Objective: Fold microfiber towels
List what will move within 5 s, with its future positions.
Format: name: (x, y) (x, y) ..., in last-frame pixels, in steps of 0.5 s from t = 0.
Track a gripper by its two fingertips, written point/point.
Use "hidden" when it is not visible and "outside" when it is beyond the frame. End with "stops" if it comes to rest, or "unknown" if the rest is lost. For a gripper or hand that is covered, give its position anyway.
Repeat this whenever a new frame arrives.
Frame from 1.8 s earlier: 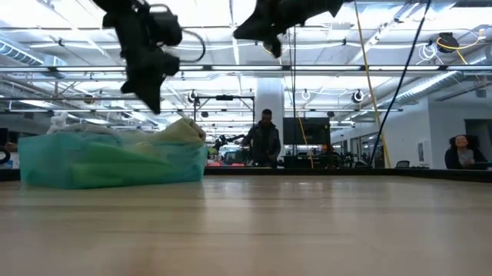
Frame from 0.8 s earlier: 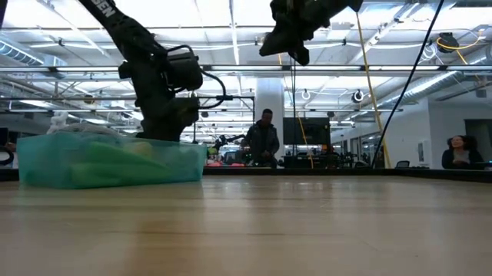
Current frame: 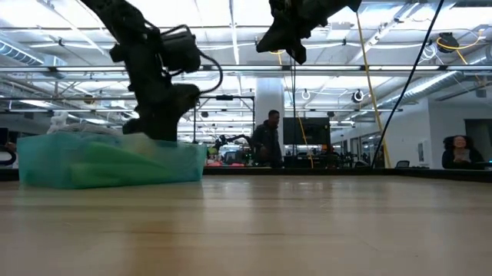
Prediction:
translucent green plastic bin: (111, 160) (111, 160) (111, 160) (111, 160) (111, 160) (111, 160) (111, 160) (111, 160) (117, 160) (129, 160) (132, 160)
pale yellow microfiber towel: (180, 156) (181, 153) (180, 152) (180, 150) (180, 150) (180, 150) (180, 150) (180, 150) (188, 150) (197, 151) (199, 151)
robot's left gripper: (174, 154)/(176, 153) (175, 142)/(177, 141) (138, 155)/(140, 155) (145, 124)/(146, 123) (161, 25)/(162, 23) outside (66, 76)/(67, 76) (40, 137)/(41, 137) (40, 139)/(40, 139) (54, 134)/(55, 134) (141, 9)/(141, 8)
robot's right gripper: (258, 50)/(258, 50) (258, 50)/(258, 50) (258, 51)/(258, 51) (258, 40)/(258, 40) outside outside outside outside outside outside outside

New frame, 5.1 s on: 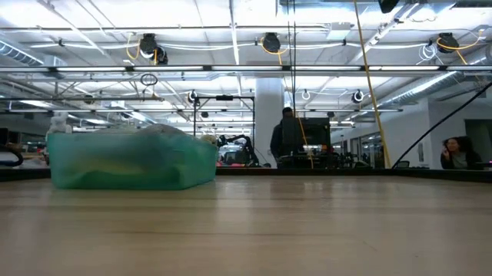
robot's left gripper: outside outside (204, 32)/(204, 32) (199, 43)/(199, 42) (199, 41)/(200, 41) (201, 38)/(201, 38) (195, 33)/(195, 33) (186, 28)/(186, 27) (166, 47)/(166, 47) (118, 45)/(118, 45) (97, 62)/(97, 62)
robot's right gripper: outside outside (348, 37)/(348, 37) (366, 62)/(366, 62) (384, 66)/(384, 66) (384, 70)/(384, 70) (385, 79)/(385, 79) (384, 79)/(384, 79) (384, 75)/(384, 75) stops

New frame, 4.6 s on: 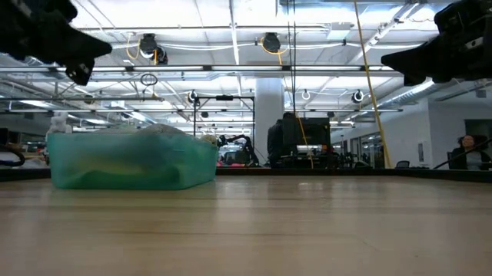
robot's left gripper: (112, 47)/(112, 47) (97, 65)/(97, 64) (108, 72)/(108, 72) (115, 62)/(115, 62) stops

